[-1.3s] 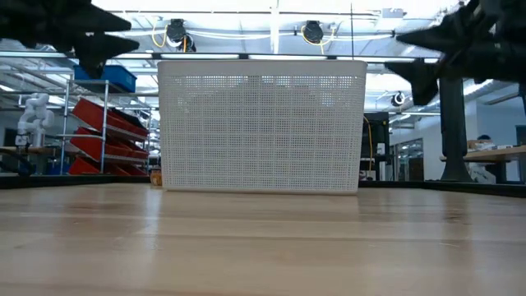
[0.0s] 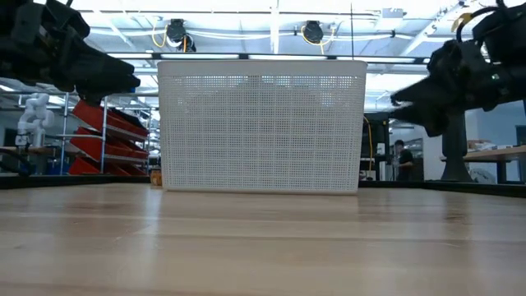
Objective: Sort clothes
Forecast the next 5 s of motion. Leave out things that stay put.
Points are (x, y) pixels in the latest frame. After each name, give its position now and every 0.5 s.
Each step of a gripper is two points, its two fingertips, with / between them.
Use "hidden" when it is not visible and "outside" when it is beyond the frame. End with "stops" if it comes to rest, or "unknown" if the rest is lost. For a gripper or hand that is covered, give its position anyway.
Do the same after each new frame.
right gripper: (392, 97)/(389, 115) (397, 96)/(392, 112) (401, 95)/(395, 108) stops

